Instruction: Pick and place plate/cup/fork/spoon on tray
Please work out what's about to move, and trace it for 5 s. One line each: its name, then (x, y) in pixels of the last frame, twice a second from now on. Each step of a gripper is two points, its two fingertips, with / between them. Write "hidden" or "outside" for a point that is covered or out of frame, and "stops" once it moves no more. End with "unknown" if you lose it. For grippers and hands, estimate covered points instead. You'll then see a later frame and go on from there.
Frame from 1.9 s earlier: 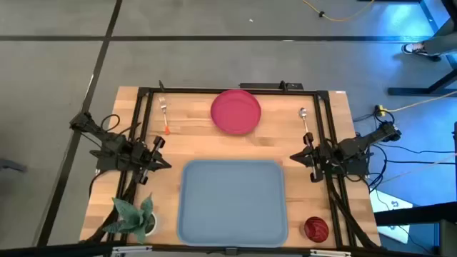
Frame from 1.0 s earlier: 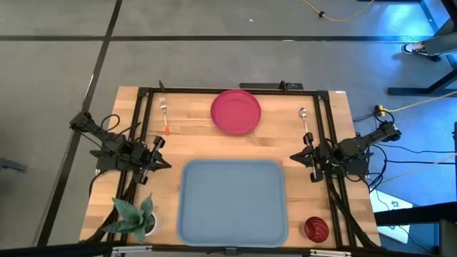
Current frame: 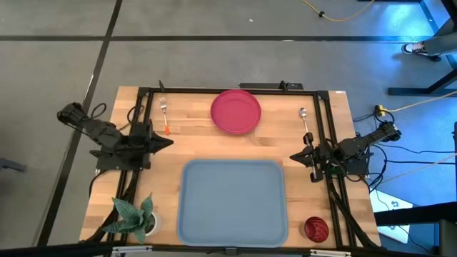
robot's left gripper: (174, 143)/(174, 143) (177, 144)/(177, 144) (187, 135)/(187, 135) (190, 133)/(190, 133) (197, 136)/(197, 137) (205, 129)/(207, 132) (217, 132)/(218, 135) (226, 139)/(225, 142) (229, 133)/(229, 136) stops
robot's right gripper: (290, 158)/(290, 157) (290, 158)/(290, 157) (290, 158)/(290, 157) (290, 158)/(290, 157) (290, 158)/(290, 157) (290, 148)/(291, 147) (287, 138)/(287, 137) (282, 140)/(282, 139) (285, 132)/(286, 132) stops

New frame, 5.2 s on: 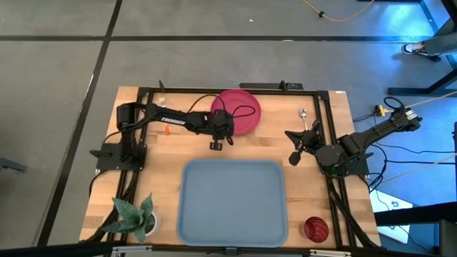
pink plate: (236, 111) (236, 112) (233, 122) (234, 156) (238, 185) (236, 196) (233, 199) (233, 201) stops
robot's left gripper: (226, 130)/(226, 133) (228, 130)/(228, 132) (230, 143)/(230, 143) (226, 183)/(226, 183) (229, 214)/(229, 214) (225, 223)/(225, 223) (225, 226)/(224, 228) (228, 228)/(227, 231) stops

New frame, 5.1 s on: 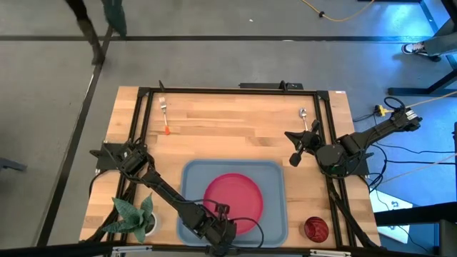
robot's left gripper: (228, 232)/(228, 234) (229, 229)/(229, 233) (231, 227)/(230, 231) (228, 203)/(228, 208) (212, 175)/(213, 180) (211, 164)/(212, 168) stops
robot's right gripper: (285, 133)/(285, 133) (285, 133)/(285, 133) (285, 134)/(285, 133) (279, 156)/(279, 156) (279, 158)/(279, 157) (299, 167)/(298, 166) (315, 190)/(315, 189) (313, 190)/(313, 189) (310, 192)/(309, 189) (320, 202)/(318, 198) (314, 212)/(313, 207)

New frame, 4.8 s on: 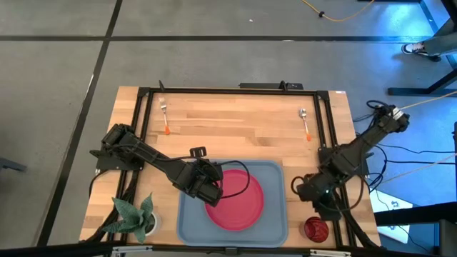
red translucent cup: (316, 229) (316, 229) (316, 229) (316, 230) (316, 230) (315, 229) (313, 225) (305, 210) (296, 194) (277, 173) (276, 174)
robot's right gripper: (316, 212)/(314, 208) (315, 215)/(314, 210) (315, 217)/(313, 212) (314, 219)/(312, 215) (314, 220)/(312, 215) (313, 220)/(312, 216) (311, 218)/(310, 215) (306, 209)/(306, 209) (292, 182)/(292, 181) (278, 165)/(278, 165) (274, 168)/(274, 168)

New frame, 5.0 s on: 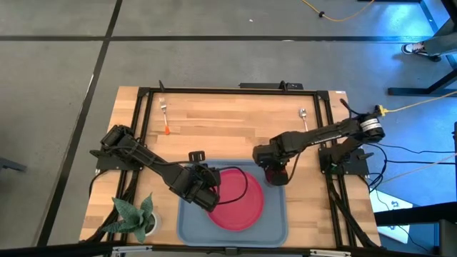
robot's left gripper: (209, 169)/(209, 173) (209, 169)/(209, 173) (209, 169)/(209, 173) (209, 167)/(209, 171) (198, 149)/(200, 153) (194, 132)/(197, 135) (189, 115)/(192, 118) (173, 115)/(177, 117) (179, 117)/(183, 119) (185, 115)/(188, 118) (186, 116)/(189, 118)
robot's right gripper: (274, 168)/(274, 168) (272, 169)/(272, 165) (273, 169)/(273, 164) (276, 170)/(275, 164) (278, 154)/(279, 148) (292, 125)/(296, 122) (293, 124)/(298, 120) (294, 122)/(298, 119) (301, 117)/(306, 115) (297, 118)/(301, 117) (301, 120)/(305, 120)

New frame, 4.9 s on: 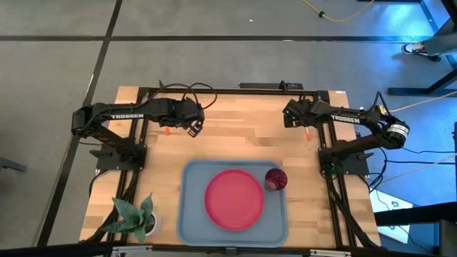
orange-handled spoon: (306, 124) (306, 124) (306, 124) (304, 124) (299, 123) (284, 123) (267, 125) (250, 126) (246, 126) stops
robot's left gripper: (186, 116)/(189, 118) (186, 115)/(189, 118) (188, 115)/(191, 117) (189, 115)/(192, 118) (191, 119)/(194, 122) (192, 121)/(194, 124) (192, 121)/(194, 124) (192, 125)/(194, 128) stops
robot's right gripper: (301, 120)/(306, 119) (304, 124)/(308, 124) (304, 123)/(309, 123) (304, 123)/(307, 123) (302, 123)/(303, 123) (284, 120)/(284, 120) (258, 122)/(258, 122) (246, 125)/(246, 125) (244, 125)/(246, 124) (244, 120)/(247, 119) (252, 111)/(255, 108)

